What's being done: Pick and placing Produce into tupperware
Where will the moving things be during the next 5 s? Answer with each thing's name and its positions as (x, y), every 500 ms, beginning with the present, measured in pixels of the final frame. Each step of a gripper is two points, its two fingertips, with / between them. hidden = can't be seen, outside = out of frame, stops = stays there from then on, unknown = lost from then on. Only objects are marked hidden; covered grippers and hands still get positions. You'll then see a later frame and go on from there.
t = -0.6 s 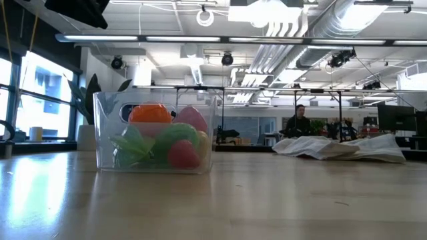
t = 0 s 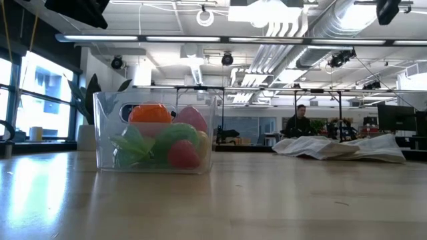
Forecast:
robot's left gripper: (105, 28)/(99, 26) (105, 28)/(99, 26) (105, 28)/(99, 26) (105, 28)/(99, 26) (105, 28)/(99, 26) (121, 7)/(116, 5) outside outside outside outside (90, 14)/(82, 9)
robot's right gripper: outside outside/(356, 1) (354, 21)/(354, 22) (357, 48)/(357, 48) (355, 51)/(355, 51) stops

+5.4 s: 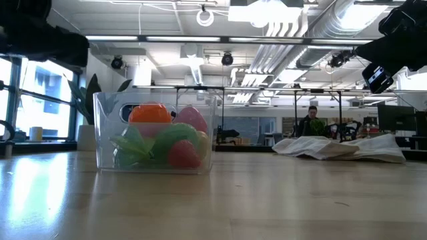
robot's left gripper: (87, 43)/(78, 41) (83, 67)/(74, 67) stops

